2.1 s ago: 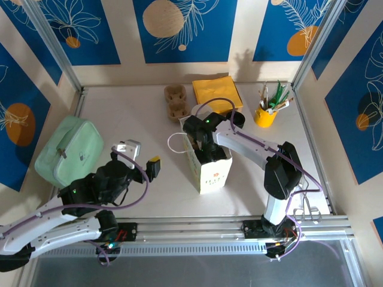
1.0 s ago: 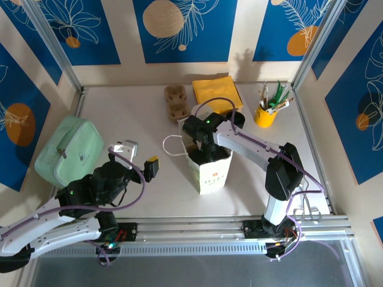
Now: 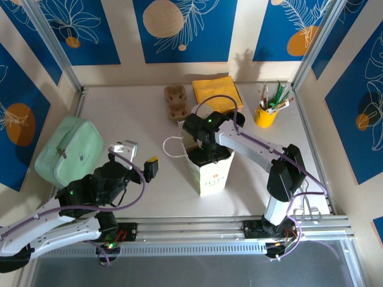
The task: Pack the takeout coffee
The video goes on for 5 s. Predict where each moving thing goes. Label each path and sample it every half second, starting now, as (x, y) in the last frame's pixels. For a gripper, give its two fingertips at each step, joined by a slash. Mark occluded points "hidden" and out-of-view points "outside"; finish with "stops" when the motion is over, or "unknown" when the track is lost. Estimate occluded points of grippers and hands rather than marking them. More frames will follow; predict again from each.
robot's left gripper: (131, 149)/(155, 157) (129, 149)/(153, 156) (127, 149)/(152, 156) (127, 150)/(151, 156) (127, 150)/(151, 157) (127, 150)/(151, 157) (127, 150)/(151, 157) (131, 149)/(155, 157) (152, 144)/(174, 154) (171, 143)/(193, 151) (179, 144)/(196, 147)
robot's right gripper: (199, 168)/(220, 160) (198, 165)/(220, 157) (199, 162)/(219, 156) (200, 159)/(218, 153) (199, 155)/(217, 149) (198, 150)/(216, 144) (197, 140)/(217, 134) (212, 129)/(233, 124) (237, 125)/(258, 127) (241, 129)/(260, 133) (244, 127)/(262, 132)

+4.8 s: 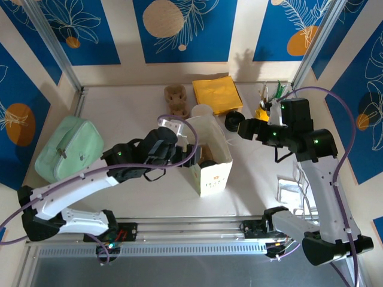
robot's left gripper: (176, 144)/(197, 149) (181, 141)/(193, 143) (182, 135)/(186, 135) (180, 130)/(181, 130) (175, 126)/(176, 126) (165, 123)/(179, 124) (149, 126)/(165, 128) (145, 131)/(161, 133) (145, 133)/(161, 134) stops
robot's right gripper: (242, 129)/(260, 134) (244, 126)/(262, 131) (246, 124)/(264, 130) (250, 122)/(267, 128) (251, 117)/(269, 123) (262, 107)/(279, 113) (268, 100)/(281, 105) (268, 101)/(280, 105) (268, 102)/(277, 106) (269, 105)/(277, 107) (272, 105)/(274, 106)

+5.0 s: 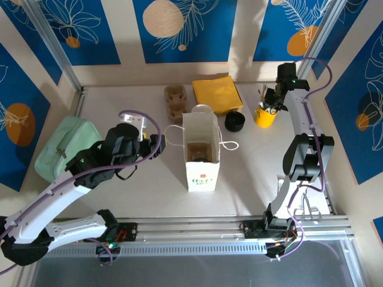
green straw: (271, 104) (271, 103) (271, 103) (255, 107) (236, 124) (237, 121) (226, 118) (203, 125) (193, 135) (192, 145) (192, 145)
robot's left gripper: (145, 134)/(162, 136) (144, 134)/(161, 136) (144, 134)/(161, 136) (144, 134)/(160, 136) (145, 135)/(161, 136) (145, 135)/(161, 136) (145, 136)/(161, 137) (145, 136)/(162, 138) (145, 137)/(162, 138) (145, 137)/(162, 138) (136, 136)/(156, 137)
robot's right gripper: (271, 105)/(274, 106) (277, 100)/(279, 100) (284, 97)/(286, 97) (276, 97)/(279, 98) (242, 114)/(244, 114) (252, 105)/(254, 105) (243, 102)/(245, 101) (205, 107)/(207, 106) (191, 117)/(197, 115) (201, 106)/(213, 102) (225, 88)/(239, 87)

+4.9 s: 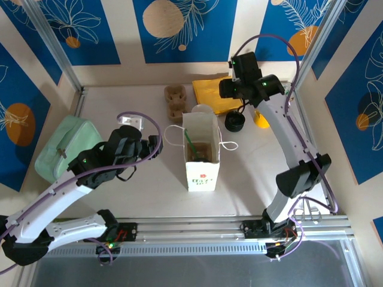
robot's left gripper: (140, 137)/(158, 137) (129, 137)/(151, 138) (126, 134)/(149, 135) (128, 131)/(151, 133) stops
robot's right gripper: (225, 89)/(240, 88) (217, 93)/(230, 92) (215, 94)/(229, 94) (215, 97)/(229, 97) (215, 99)/(227, 98) (217, 99)/(225, 98) (219, 97)/(222, 97) (220, 94)/(221, 94) (221, 86)/(223, 86) (220, 89)/(223, 90) (220, 90)/(223, 90)

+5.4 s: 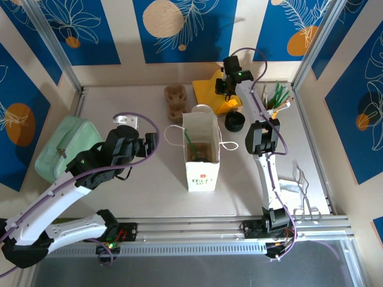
yellow napkin: (220, 90) (221, 83) (222, 76) (221, 66) (198, 94) (193, 121) (195, 129) (197, 133) (196, 138) (199, 143) (200, 145)
robot's left gripper: (129, 133)/(152, 134) (130, 133)/(152, 135) (129, 134)/(151, 134) (129, 134)/(151, 135) (137, 139)/(157, 140) (141, 144)/(160, 143) (142, 145)/(160, 144) (140, 146)/(158, 145) (139, 148)/(157, 147) stops
robot's right gripper: (220, 91)/(223, 91) (221, 89)/(223, 90) (224, 83)/(225, 83) (230, 65)/(231, 66) (208, 90)/(208, 91) (202, 121)/(202, 122) (204, 128)/(205, 128) (207, 132)/(207, 132) (204, 140)/(205, 140) (204, 143)/(206, 142) (201, 134)/(206, 133)

